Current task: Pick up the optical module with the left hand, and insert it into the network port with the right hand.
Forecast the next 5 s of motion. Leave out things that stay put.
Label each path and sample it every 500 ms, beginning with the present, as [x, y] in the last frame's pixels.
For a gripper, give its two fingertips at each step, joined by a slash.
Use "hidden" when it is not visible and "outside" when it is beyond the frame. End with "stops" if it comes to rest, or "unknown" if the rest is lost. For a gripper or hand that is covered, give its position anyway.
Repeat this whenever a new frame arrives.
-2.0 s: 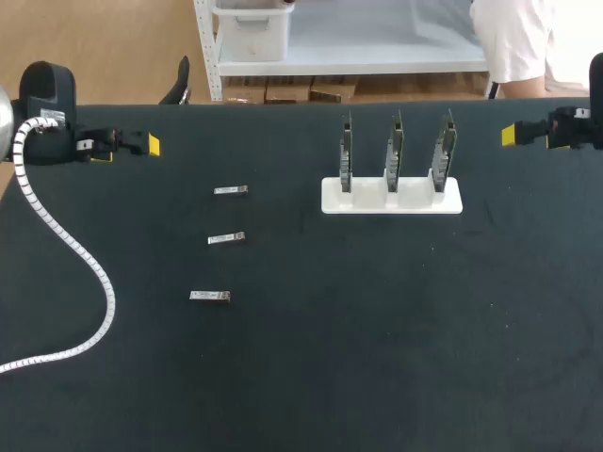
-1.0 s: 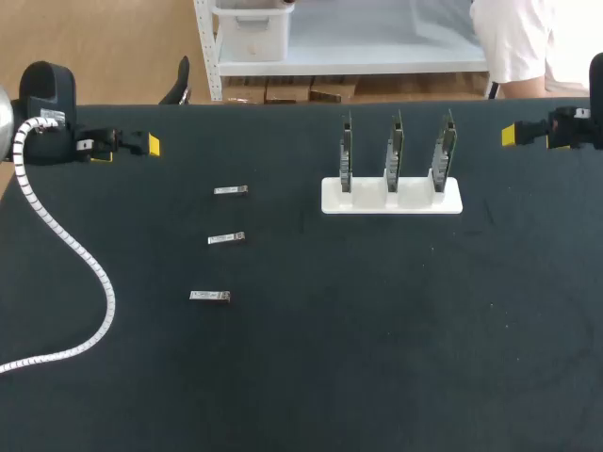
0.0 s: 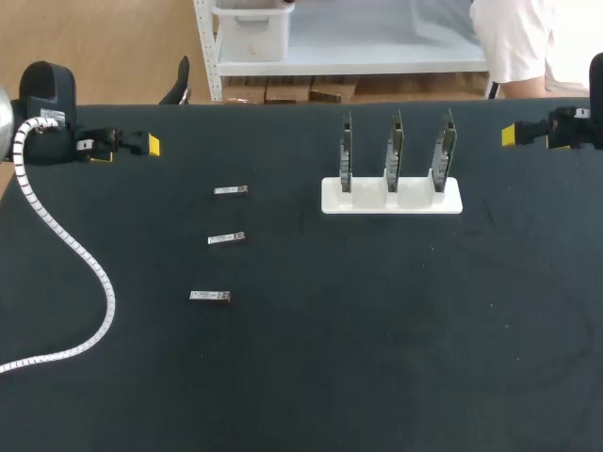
robot's left gripper: [111, 155]/[155, 149] [107, 149]/[152, 154] [107, 135]/[140, 164] [127, 117]/[145, 158] [135, 122]/[150, 170] [171, 142]/[175, 192] [184, 147]/[190, 193] [198, 160]/[202, 203] [209, 159]/[213, 199] [216, 166]/[219, 206] [216, 175]/[218, 214]

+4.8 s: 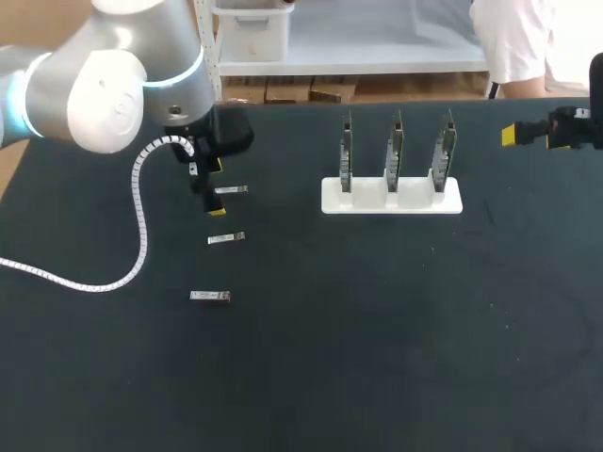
robot's left gripper: [216, 172]/[219, 211] [216, 176]/[218, 215] [217, 177]/[218, 214] [215, 177]/[217, 214] [216, 176]/[218, 213] [217, 184]/[218, 205] [220, 182]/[220, 182] [208, 166]/[210, 178] [206, 163]/[211, 200] [211, 168]/[216, 201] [214, 174]/[218, 206]

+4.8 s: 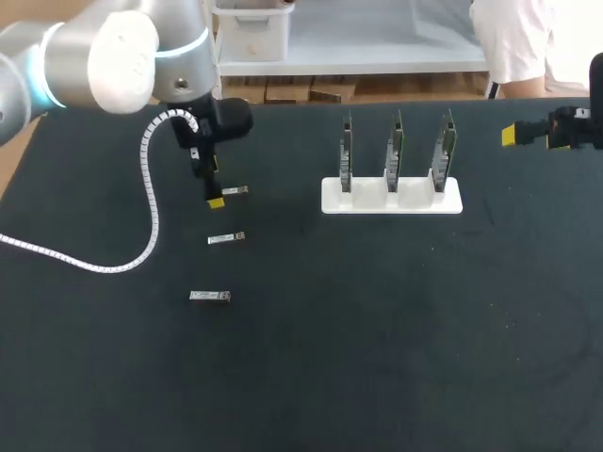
small silver optical module: [231, 191] [231, 191] [231, 191] [231, 191] [231, 191] [231, 188] [230, 151] [232, 115] [237, 94] [281, 80] [316, 77]
robot's left gripper: [212, 172]/[217, 204] [213, 177]/[218, 210] [215, 178]/[221, 211] [217, 181]/[222, 214] [220, 186]/[223, 207] [220, 193]/[221, 197] [218, 162]/[220, 166] [224, 100]/[226, 105] [220, 105]/[223, 109] [267, 87]/[269, 92] [322, 88]/[323, 94]

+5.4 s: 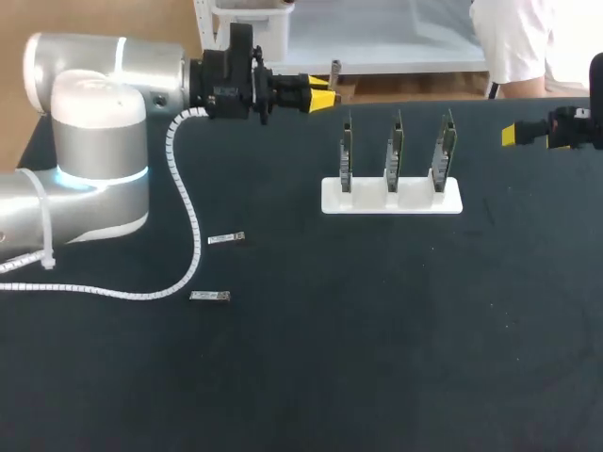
small silver optical module: [334, 80] [342, 87] [346, 90] [349, 93] stops
robot's left gripper: [331, 91]/[332, 96] [340, 98]/[341, 103] [346, 101]/[346, 105] [348, 106]/[349, 110] stops
robot's right gripper: [506, 140]/[548, 143] [506, 140]/[548, 143] [506, 140]/[548, 143] [506, 140]/[548, 143] [506, 140]/[548, 143] [505, 142]/[546, 141] [476, 110]/[508, 87] [446, 104]/[468, 74] [430, 107]/[442, 74] [421, 101]/[420, 66] [390, 99]/[386, 74]

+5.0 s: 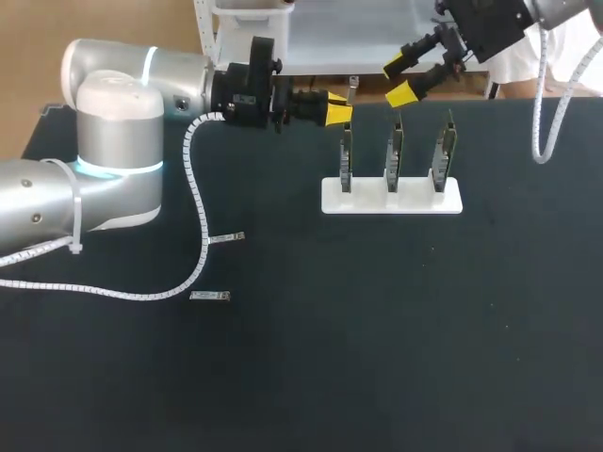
robot's left gripper: [350, 108]/[350, 112] [350, 108]/[350, 112] [350, 108]/[350, 112] [350, 108]/[350, 112] [350, 108]/[350, 112] [350, 108]/[350, 112] [350, 108]/[350, 112] [350, 103]/[350, 118] [340, 88]/[343, 122] [314, 104]/[320, 138] [326, 113]/[330, 148]
robot's right gripper: [390, 99]/[386, 74] [372, 101]/[367, 77] [362, 99]/[360, 77] [355, 100]/[352, 77] [352, 97]/[347, 74] [348, 93]/[346, 76] [349, 86]/[348, 82] [351, 87]/[351, 84] [357, 86]/[357, 82] stops

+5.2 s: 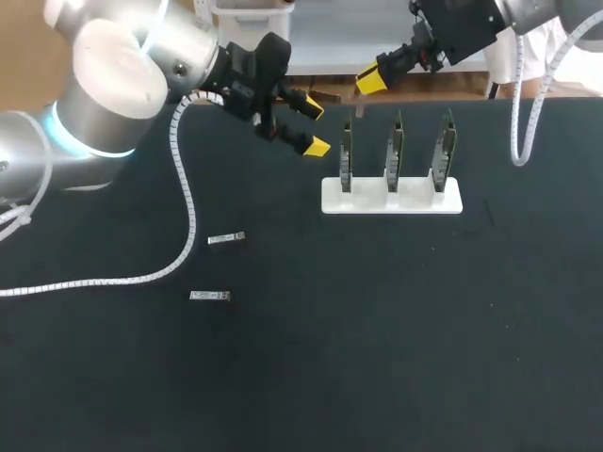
small silver optical module: [362, 98] [362, 98] [362, 98] [360, 102] [353, 108] [351, 111] [347, 110] [347, 108] [350, 112] stops
robot's right gripper: [361, 87]/[361, 83] [360, 87]/[360, 83] [361, 86]/[361, 82] [357, 91]/[357, 86] [350, 98]/[349, 93] [349, 101]/[348, 96] [344, 99]/[344, 94] [343, 98]/[343, 93] [347, 103]/[347, 97] stops

